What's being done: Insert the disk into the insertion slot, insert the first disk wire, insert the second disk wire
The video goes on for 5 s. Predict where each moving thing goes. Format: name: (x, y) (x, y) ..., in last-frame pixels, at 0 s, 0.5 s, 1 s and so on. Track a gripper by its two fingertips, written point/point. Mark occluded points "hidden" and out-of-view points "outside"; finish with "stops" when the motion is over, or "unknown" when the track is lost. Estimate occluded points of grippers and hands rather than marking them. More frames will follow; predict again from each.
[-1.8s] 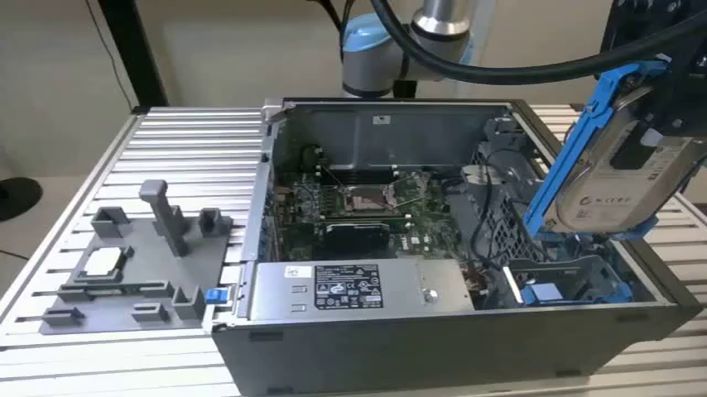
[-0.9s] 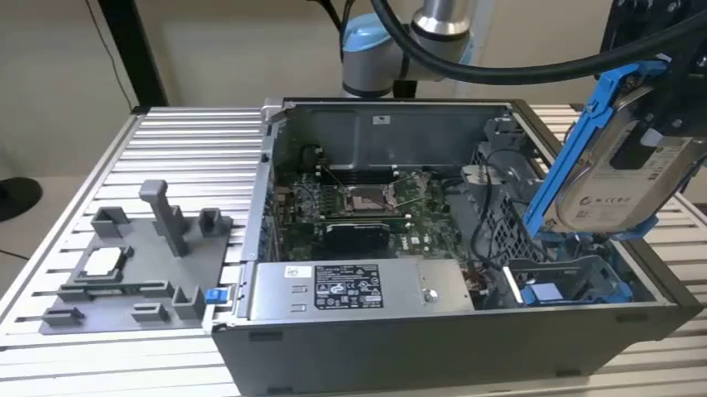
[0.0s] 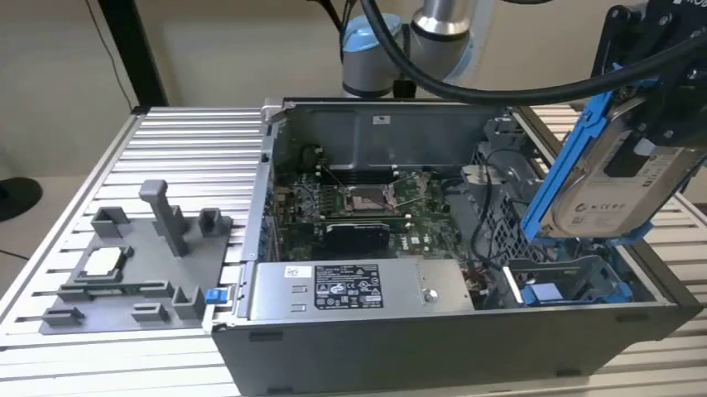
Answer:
hard disk in blue caddy: (614, 164) (612, 172) (610, 178) (609, 181) (608, 184) (607, 188) (605, 189) (603, 191) (602, 198) (600, 204) (597, 211)
gripper: (605, 163)/(605, 163) (600, 171)/(600, 171) (602, 178)/(602, 178) (598, 186)/(598, 186) (596, 190)/(596, 190) (597, 190)/(597, 190) (596, 189)/(596, 189) (594, 190)/(594, 190) (592, 197)/(592, 197) (589, 205)/(589, 205) (586, 211)/(586, 211)

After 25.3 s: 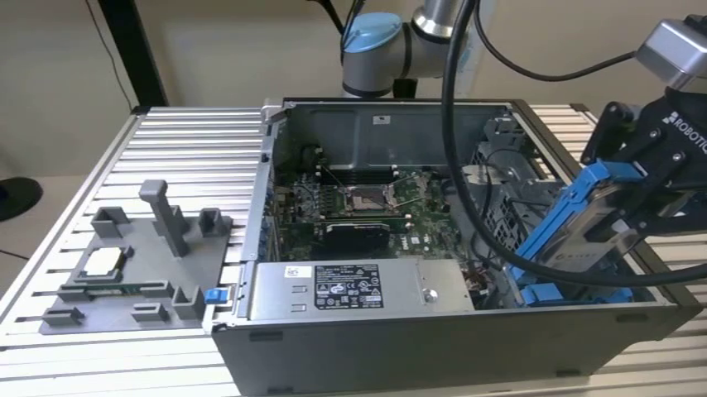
hard disk in blue caddy: (595, 228) (598, 227) (601, 222) (605, 215) (605, 215) (606, 217) (606, 219) (602, 221) (599, 223) (595, 225) (592, 227)
gripper: (584, 226)/(584, 226) (587, 225)/(587, 225) (590, 222)/(590, 222) (594, 213)/(594, 213) (594, 213)/(594, 213) (601, 216)/(601, 216) (599, 217)/(599, 217) (595, 221)/(595, 221) (589, 223)/(589, 223) (586, 224)/(586, 224) (583, 226)/(583, 226)

